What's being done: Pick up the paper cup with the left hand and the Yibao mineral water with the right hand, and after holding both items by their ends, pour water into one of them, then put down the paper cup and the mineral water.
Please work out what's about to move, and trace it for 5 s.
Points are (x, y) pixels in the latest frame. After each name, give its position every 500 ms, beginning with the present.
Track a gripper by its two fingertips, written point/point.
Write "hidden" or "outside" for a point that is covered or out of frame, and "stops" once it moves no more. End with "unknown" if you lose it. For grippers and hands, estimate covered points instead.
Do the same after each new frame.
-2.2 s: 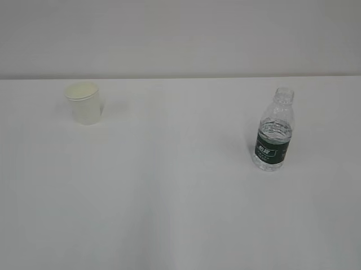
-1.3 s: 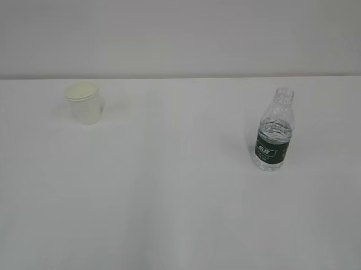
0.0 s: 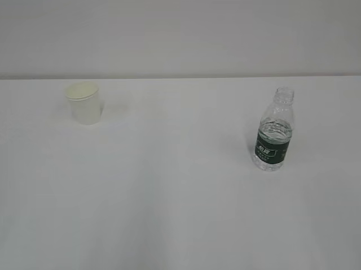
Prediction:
robot's left gripper: outside outside outside outside outside outside outside outside/(9, 85) outside/(28, 102) outside/(14, 72) outside/(33, 72)
robot's right gripper: outside outside outside outside outside outside outside outside outside (355, 92)/outside (335, 103)/outside

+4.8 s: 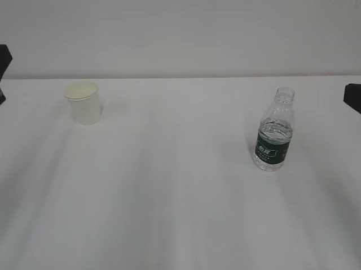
robot's left gripper: outside/(8, 50) (1, 73)/(39, 77) (19, 85)/(50, 91) (20, 85)/(50, 90) (20, 85)/(50, 90) (20, 85)/(50, 90) (25, 92)/(54, 97) stops
robot's right gripper: (347, 94)/outside (324, 111)/(360, 96) (310, 123)/(341, 109) (317, 107)/(350, 98) (317, 111)/(349, 104) (303, 131)/(332, 123) (307, 146)/(335, 140) (329, 145)/(357, 144) (323, 155)/(349, 155) (320, 152)/(344, 153) (318, 151)/(342, 152)

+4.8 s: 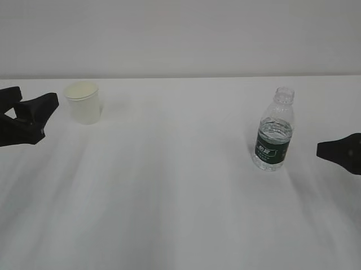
robot's right gripper: (319, 151)/(343, 152) (317, 150)/(341, 151) (317, 149)/(340, 151) (316, 151)/(339, 152) (339, 155)/outside outside outside outside (326, 92)/outside (317, 100)/(351, 94) (301, 142)/(331, 138)

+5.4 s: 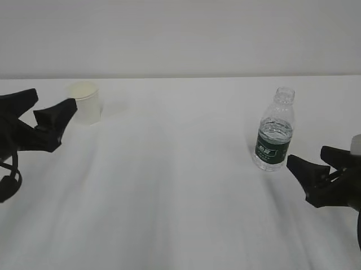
clear water bottle with green label: (274, 131) (274, 131) (274, 131) (274, 131) (274, 131) (274, 131) (275, 130) (276, 128) (277, 127) (277, 126) (279, 124)
robot's left gripper: (41, 96)/(74, 104) (49, 103)/(82, 113) (48, 103)/(78, 111) stops
robot's right gripper: (291, 161)/(319, 152) (290, 153)/(319, 143) (270, 175)/(299, 163) (270, 173)/(298, 162) (268, 158)/(295, 148) (263, 155)/(289, 146) (260, 144)/(287, 135) (256, 145)/(282, 137) (254, 142)/(279, 135) (254, 139)/(278, 132) (257, 138)/(274, 133)

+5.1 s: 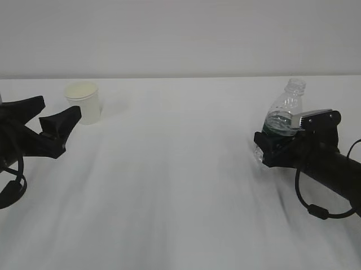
clear water bottle with green label: (280, 124) (278, 124) (280, 130) (287, 137) (303, 138) (320, 137) (330, 128) stops
robot's left gripper: (48, 103)/(78, 111) (49, 103)/(78, 111) (49, 103)/(78, 111) (49, 103)/(78, 111) (49, 103)/(78, 111) (50, 103)/(76, 111) (42, 114)/(68, 118) (55, 143)/(84, 148) (47, 139)/(77, 141) (48, 136)/(73, 138) (52, 125)/(84, 127)
robot's right gripper: (256, 138)/(274, 133) (256, 138)/(272, 134) (255, 142)/(270, 135) (268, 152)/(284, 143) (279, 158)/(297, 150) (295, 153)/(315, 145) (300, 143)/(321, 136) stops

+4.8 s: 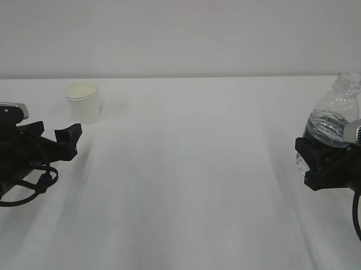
robot's left gripper: (48, 128)/(80, 130) (61, 129)/(92, 131) (56, 129)/(85, 129) (69, 119)/(97, 120) (74, 117)/(99, 118) (74, 117)/(97, 117) (78, 118)/(102, 118) (74, 109)/(99, 106) (82, 106)/(107, 107) (84, 103)/(109, 105) (82, 102)/(106, 103)

